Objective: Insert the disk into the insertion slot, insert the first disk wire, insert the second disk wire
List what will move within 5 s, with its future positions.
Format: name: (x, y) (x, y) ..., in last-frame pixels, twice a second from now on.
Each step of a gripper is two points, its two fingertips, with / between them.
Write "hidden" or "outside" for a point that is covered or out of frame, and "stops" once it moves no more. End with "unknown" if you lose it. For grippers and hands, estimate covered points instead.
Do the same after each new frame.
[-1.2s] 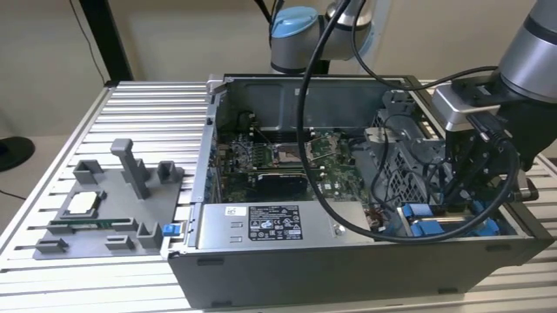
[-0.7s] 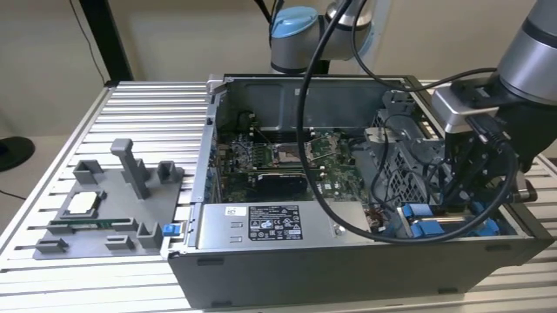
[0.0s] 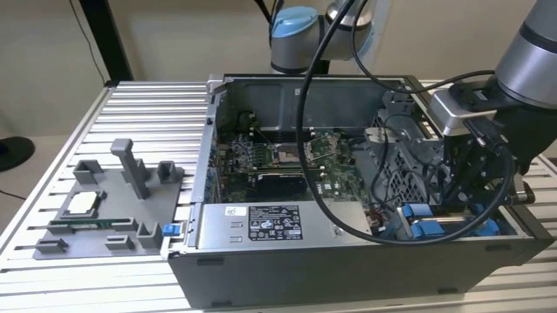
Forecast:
gripper: (451, 199)/(451, 199) (450, 201)/(450, 201) (448, 202)/(448, 202) (447, 204)/(447, 204) (447, 204)/(447, 204) (435, 176)/(468, 227) (437, 172)/(471, 224) (442, 164)/(479, 216) (447, 156)/(485, 209) (454, 145)/(495, 198) (462, 132)/(507, 185)

